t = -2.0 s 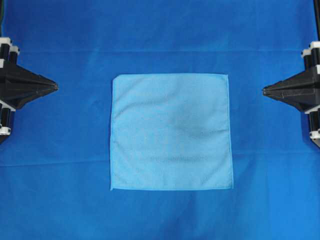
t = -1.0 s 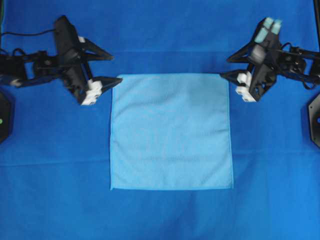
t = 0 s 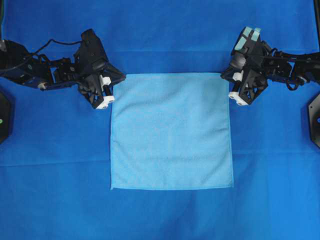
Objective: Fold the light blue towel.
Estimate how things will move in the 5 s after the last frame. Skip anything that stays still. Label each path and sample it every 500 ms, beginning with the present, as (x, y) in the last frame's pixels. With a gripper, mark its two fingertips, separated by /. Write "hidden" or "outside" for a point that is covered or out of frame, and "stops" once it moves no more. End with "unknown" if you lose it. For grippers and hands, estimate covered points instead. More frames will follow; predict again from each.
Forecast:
light blue towel: (171, 132) (171, 130) (171, 138) (171, 154) (171, 160) (171, 160) (171, 162) (171, 163) (171, 163) (171, 163) (168, 160)
robot's left gripper: (123, 78)/(124, 79) (123, 73)/(124, 75) (122, 101)/(122, 104) (118, 153)/(118, 155) (117, 184)/(117, 186) (118, 184)/(118, 187) (124, 168)/(118, 195) (122, 133)/(123, 158) (120, 129)/(121, 151) (117, 140)/(117, 142) (115, 140)/(115, 142)
robot's right gripper: (220, 78)/(224, 71) (221, 74)/(225, 66) (221, 100)/(223, 91) (229, 152)/(229, 143) (228, 185)/(228, 175) (227, 188)/(227, 179) (226, 188)/(226, 160) (221, 145)/(226, 120) (220, 142)/(226, 119) (222, 141)/(224, 132) (222, 138)/(224, 129)

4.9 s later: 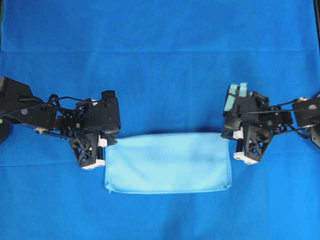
light blue towel: (168, 163) (170, 144) (170, 141) (183, 125) (191, 117) (224, 115) (231, 118) (204, 119) (192, 121) (189, 121) (182, 123)
robot's left gripper: (115, 140)/(115, 142) (112, 134)/(112, 137) (113, 134)/(113, 136) (158, 166)/(157, 168) (192, 172)/(192, 175) (238, 175)/(238, 178) (247, 177)/(247, 180) (192, 172)/(192, 175) (178, 174)/(178, 176) (172, 173)/(170, 194) (144, 166)/(140, 188)
robot's right gripper: (222, 139)/(223, 130) (230, 137)/(231, 127) (231, 131)/(232, 121) (213, 61)/(218, 52) (188, 45)/(192, 36) (230, 44)/(235, 35) (230, 53)/(235, 44) (177, 57)/(181, 49) (171, 59)/(175, 51) (165, 71)/(177, 45) (181, 68)/(193, 42)

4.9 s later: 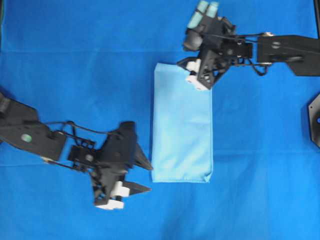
light blue towel: (182, 123) (182, 123) (182, 123) (182, 123) (182, 123) (182, 123) (182, 121) (181, 116) (181, 123) (180, 131) (180, 138)
robot's left gripper: (152, 169)/(148, 191) (128, 141)/(123, 164) (117, 110)/(115, 132) (122, 91)/(122, 114) (143, 52)/(152, 80) (152, 55)/(161, 79) (158, 68)/(158, 70) (159, 62)/(160, 64) (158, 58)/(159, 60) (157, 96)/(158, 98) (152, 141)/(151, 143)
robot's right gripper: (175, 68)/(187, 42) (211, 86)/(218, 56) (241, 106)/(242, 75) (236, 98)/(239, 68) (214, 68)/(225, 42) (201, 76)/(212, 53) (204, 70)/(208, 62) (206, 66)/(209, 58) (208, 60)/(212, 52) (207, 94)/(209, 85) (207, 134)/(209, 125)

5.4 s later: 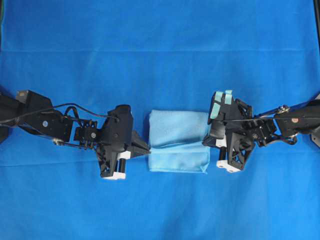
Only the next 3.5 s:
robot's left gripper: (150, 150)/(150, 153) (152, 147)/(151, 160) (143, 139)/(140, 160) (96, 115)/(92, 138) (55, 97)/(51, 121) (52, 96)/(49, 119) stops
robot's right gripper: (205, 146)/(206, 137) (201, 163)/(206, 135) (207, 165)/(210, 136) (244, 135)/(245, 103) (268, 111)/(272, 82) stops

